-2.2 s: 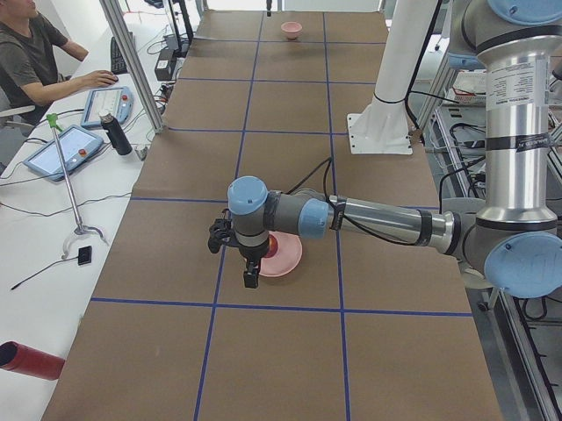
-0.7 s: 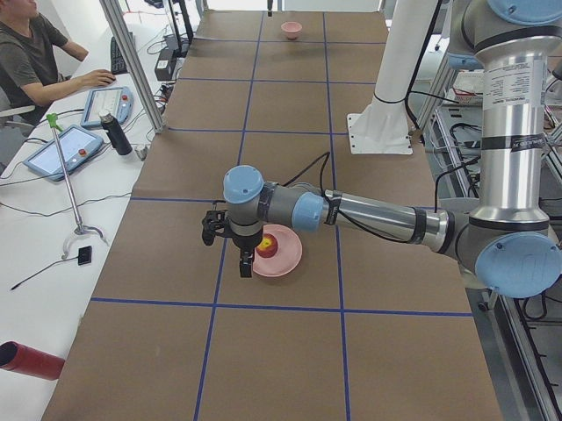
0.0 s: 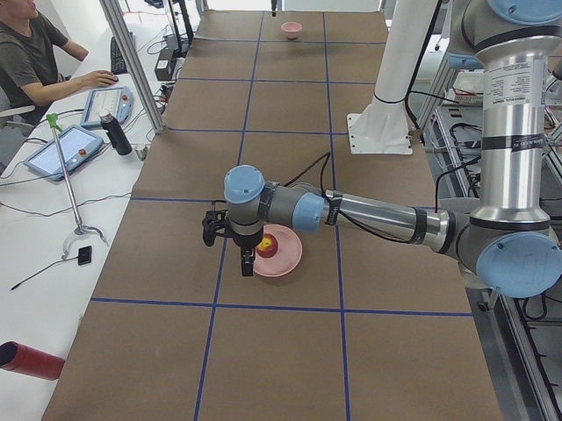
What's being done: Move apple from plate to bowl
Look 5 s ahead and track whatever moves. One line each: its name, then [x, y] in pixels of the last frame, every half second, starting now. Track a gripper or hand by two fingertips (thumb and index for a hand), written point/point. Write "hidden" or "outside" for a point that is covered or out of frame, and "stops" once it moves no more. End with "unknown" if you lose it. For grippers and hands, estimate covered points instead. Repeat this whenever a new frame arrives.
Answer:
small pink bowl: [292, 30] [292, 30] [292, 30] [292, 30] [292, 30] [292, 30] [292, 30] [284, 30] [272, 30] [260, 37] [252, 56]
right gripper: [274, 17]/[274, 14] [284, 17]/[284, 15] [291, 19]/[291, 16] [291, 22]/[291, 19] [292, 25]/[292, 22] [292, 27]/[292, 25] [293, 29]/[293, 26] [286, 30]/[286, 27] [274, 29]/[274, 27] [263, 35]/[263, 32] [256, 54]/[257, 51]
hand on the left: [107, 76]/[118, 77] [107, 76]/[118, 77] [107, 76]/[117, 77] [105, 75]/[116, 75] [104, 75]/[114, 74] [74, 53]/[79, 50] [39, 28]/[39, 23] [28, 19]/[25, 13] [29, 19]/[26, 13] [30, 19]/[27, 12] [36, 29]/[35, 24]

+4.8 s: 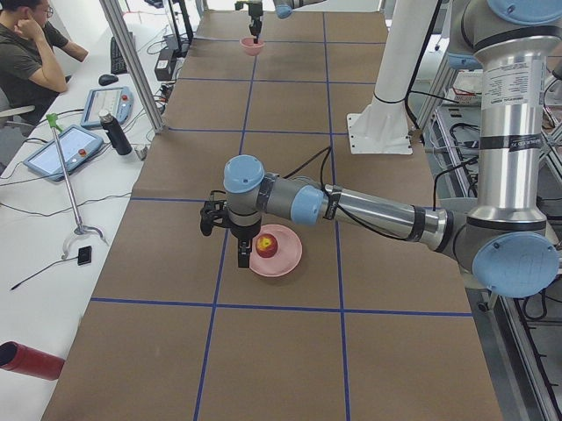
small pink bowl: [252, 46] [252, 76] [251, 106] [250, 114] [252, 120] [256, 125] stops
green-handled reacher tool: [69, 186] [69, 186] [69, 186] [69, 186] [74, 178] [80, 167] stops
left gripper: [243, 267]/[245, 258] [242, 264]/[244, 256] [241, 262]/[242, 254] [241, 266]/[243, 258] [242, 268]/[244, 259] [243, 268]/[245, 259] [253, 262]/[255, 251] [267, 253]/[267, 241] [271, 250]/[271, 238] [267, 255]/[268, 241] [265, 258]/[266, 243]
right gripper: [256, 44]/[256, 41] [256, 74]/[257, 71] [256, 102]/[258, 100] [256, 110]/[257, 107] [257, 115]/[260, 112] [258, 119]/[264, 115] [257, 101]/[267, 96] [261, 86]/[270, 81] [264, 78]/[273, 73] stops
hand on the left: [30, 19]/[27, 12] [49, 48]/[52, 49] [66, 77]/[74, 84] [60, 105]/[64, 112] [55, 103]/[58, 109] [50, 88]/[55, 93] [31, 102]/[36, 106] [18, 108]/[24, 112] [11, 113]/[16, 116] [7, 116]/[13, 121] [15, 115]/[23, 120]
hand on the right: outside outside outside outside outside outside outside [47, 68]/[54, 71] outside outside [63, 69]/[71, 68]

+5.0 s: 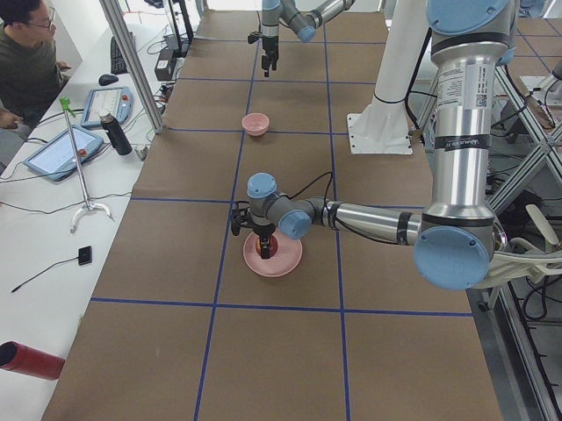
red-yellow apple: [267, 246] [267, 242] [261, 199] [254, 152] [249, 112] [249, 112] [253, 116] [257, 119] [259, 121] [255, 123] [255, 123]
left gripper: [265, 258]/[266, 243] [265, 255]/[266, 239] [261, 210]/[260, 196] [256, 160]/[253, 150] [251, 117]/[248, 109] [252, 119]/[249, 111] [254, 123]/[251, 114] [255, 124]/[253, 116] [255, 123]/[254, 115] [255, 122]/[254, 114] [257, 141]/[258, 132]
right gripper: [266, 76]/[274, 70] [266, 76]/[274, 70] [268, 67]/[275, 61] [270, 56]/[276, 51] [273, 46]/[277, 41] [277, 37]/[279, 32] stops
hand on the left: [15, 115]/[23, 120] [14, 115]/[22, 120] [28, 110]/[35, 114] [43, 104]/[49, 108] [56, 99]/[61, 102] outside outside outside outside outside outside
hand on the right: [63, 69]/[71, 68] [60, 69]/[69, 68] [61, 75]/[69, 74] [63, 81]/[70, 79] [64, 86]/[70, 84] outside outside outside outside outside outside

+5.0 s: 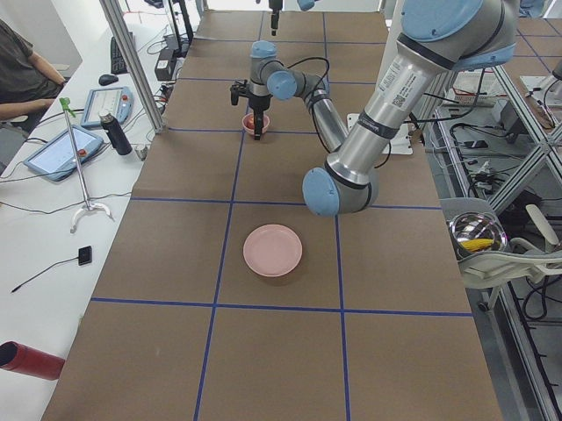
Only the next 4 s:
left gripper: [257, 139]/[258, 131] [248, 172]/[249, 164] [229, 214]/[231, 207] [208, 256]/[212, 251] [211, 264]/[215, 258] [214, 270]/[218, 264] [218, 274]/[221, 268] stops
right gripper: [273, 35]/[276, 31] [269, 30]/[272, 26] [268, 25]/[271, 21] [267, 20]/[270, 16] stops

